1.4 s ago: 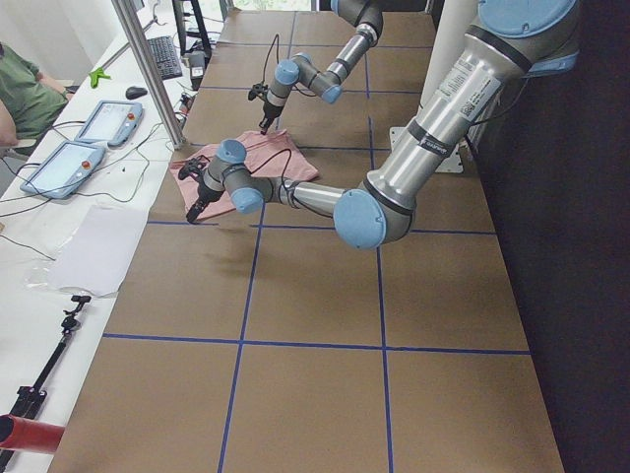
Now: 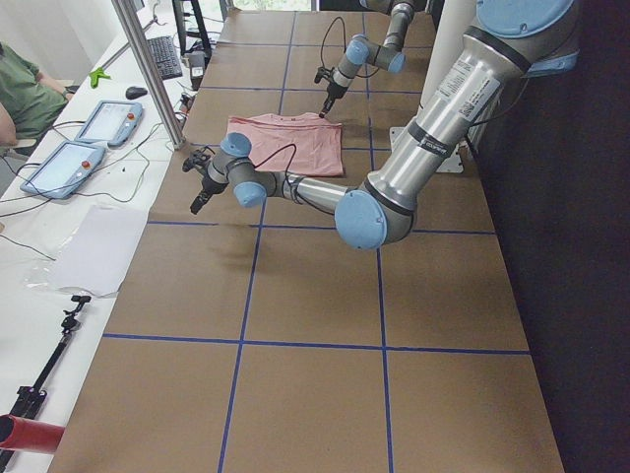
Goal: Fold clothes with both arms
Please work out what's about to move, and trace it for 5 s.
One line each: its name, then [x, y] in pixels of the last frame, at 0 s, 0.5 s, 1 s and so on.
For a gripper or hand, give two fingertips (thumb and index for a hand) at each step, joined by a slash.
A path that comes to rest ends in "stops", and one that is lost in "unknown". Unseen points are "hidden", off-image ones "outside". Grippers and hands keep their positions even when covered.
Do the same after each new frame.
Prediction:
person's hand: outside outside outside [22, 70]/[11, 72] [19, 78]/[9, 81] [20, 86]/[12, 90] [29, 94]/[27, 99] [38, 102]/[41, 108] [42, 110]/[46, 115] [44, 118]/[49, 121] [47, 125]/[52, 128]
robot's left gripper: [195, 213]/[209, 197] [197, 212]/[211, 196] [197, 212]/[211, 196] [198, 211]/[212, 196] [201, 211]/[215, 195] [204, 209]/[217, 193] [205, 207]/[218, 192] [206, 207]/[219, 192] [207, 207]/[220, 191] [211, 206]/[224, 190] [213, 206]/[226, 190]
robot's right gripper: [320, 118]/[321, 118] [325, 122]/[327, 113] [334, 128]/[333, 113] [339, 130]/[337, 119] [338, 128]/[337, 123] [336, 124]/[336, 124] [337, 117]/[337, 117] [343, 118]/[343, 118] [337, 118]/[337, 107] [325, 121]/[325, 105] [324, 124]/[324, 108]

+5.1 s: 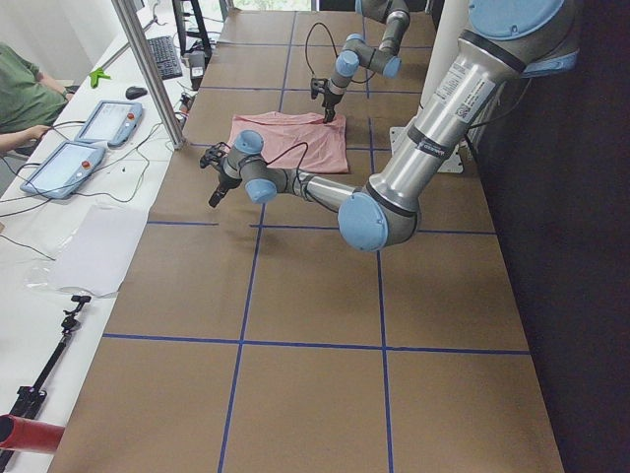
robot's left gripper: [213, 206]/[226, 190] [215, 208]/[228, 191] [215, 207]/[228, 190] [232, 197]/[242, 178] [291, 180]/[295, 158] [330, 174]/[325, 156] [338, 171]/[333, 159] [345, 173]/[340, 160] [344, 169]/[342, 165] [344, 166]/[344, 165] [344, 164]/[344, 163]
robot's right gripper: [324, 124]/[323, 108] [322, 120]/[320, 104] [322, 113]/[320, 97] [323, 106]/[323, 92] [325, 100]/[327, 92] [323, 96]/[329, 92] [323, 96]/[329, 92] [323, 96]/[329, 92] [323, 96]/[329, 92] [325, 99]/[331, 94] [332, 116]/[341, 112]

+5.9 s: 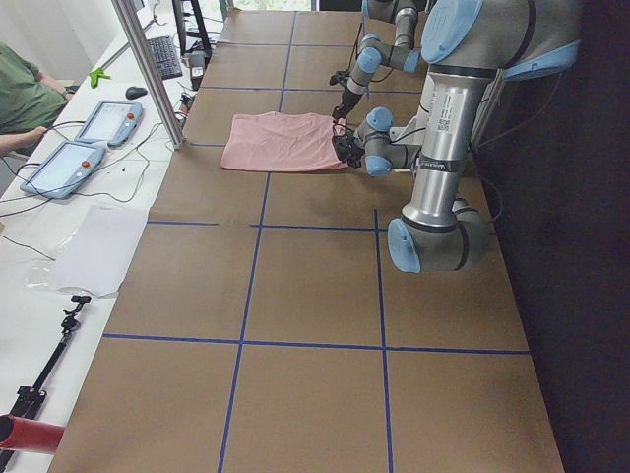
pink cloth: [286, 143] [286, 143] [286, 143] [286, 143] [286, 142] [288, 141] [293, 141] [301, 142] [309, 144] stops
person's hand: [45, 128]/[50, 130] [47, 127]/[52, 129] [48, 124]/[54, 126] [45, 104]/[51, 109] [40, 99]/[46, 104] [37, 96]/[43, 102] stops
robot's left gripper: [344, 161]/[344, 161] [344, 161]/[344, 161] [344, 161]/[344, 160] [344, 161]/[344, 160] [344, 160]/[344, 160] [346, 155]/[346, 155] [360, 125]/[360, 125] [367, 113]/[367, 113] [336, 125]/[336, 125] [306, 142]/[306, 142] [292, 158]/[292, 158]
robot's right gripper: [334, 124]/[342, 119] [333, 125]/[340, 119] [333, 127]/[340, 120] [333, 127]/[340, 121] [336, 126]/[336, 125] [334, 124]/[335, 123] [343, 95]/[344, 95] [350, 85]/[350, 85] [323, 102]/[324, 101] [302, 115]/[303, 114] [294, 119]/[294, 118]

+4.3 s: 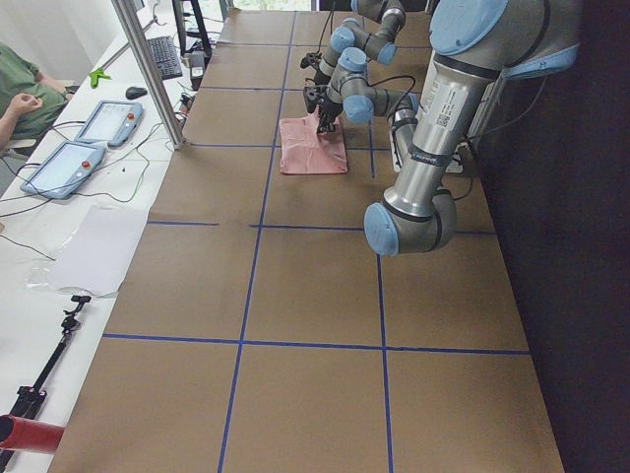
person's hand: [35, 96]/[41, 102] [35, 96]/[41, 102] [35, 96]/[41, 102] [34, 97]/[40, 103] [34, 97]/[40, 103] [30, 96]/[36, 102] [26, 94]/[31, 100] [23, 94]/[28, 99] outside outside outside
robot's left gripper: [319, 133]/[319, 132] [295, 154]/[295, 153] [292, 160]/[291, 157] [292, 159]/[294, 143] [292, 160]/[294, 140] [292, 159]/[295, 139] [293, 159]/[295, 139] [294, 162]/[296, 143] [300, 168]/[300, 150] [297, 172]/[298, 155] [262, 181]/[265, 166]
robot's right gripper: [310, 108]/[311, 107] [296, 118]/[297, 117] [292, 121]/[294, 119] [291, 127]/[298, 115] [304, 135]/[306, 121] [306, 139]/[306, 124] [279, 129]/[280, 113] [256, 111]/[257, 96] [254, 106]/[255, 92] stops

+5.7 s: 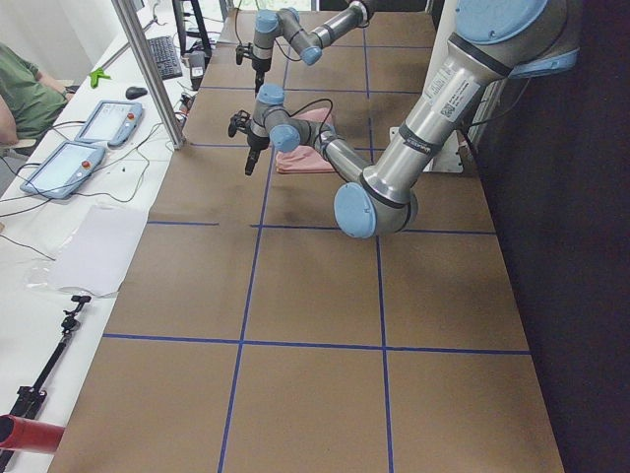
robot's left gripper: [248, 175]/[254, 158] [243, 170]/[256, 154] [225, 228]/[247, 209] [260, 290]/[277, 261] [291, 325]/[302, 291] [306, 349]/[317, 314] [303, 355]/[313, 319] [300, 362]/[311, 326] stops
robot's right gripper: [258, 99]/[259, 86] [265, 57]/[263, 46] [287, 16]/[283, 7] [319, 16]/[317, 8] [322, 14]/[322, 7] [323, 12]/[323, 4] [326, 12]/[325, 5] stops

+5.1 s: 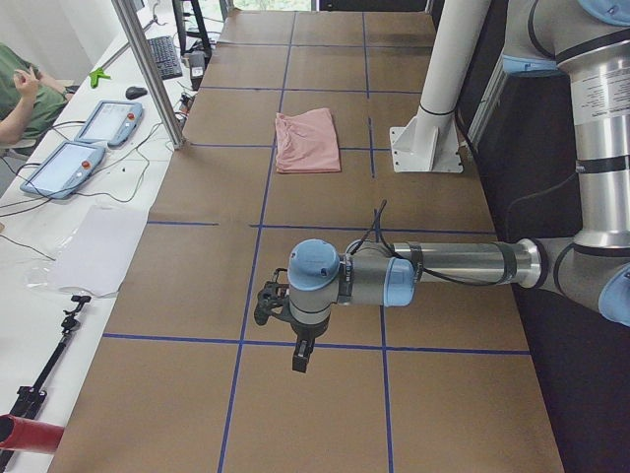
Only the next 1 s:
person's hand: [31, 68]/[18, 71] [35, 94]/[30, 96] [39, 120]/[41, 122]

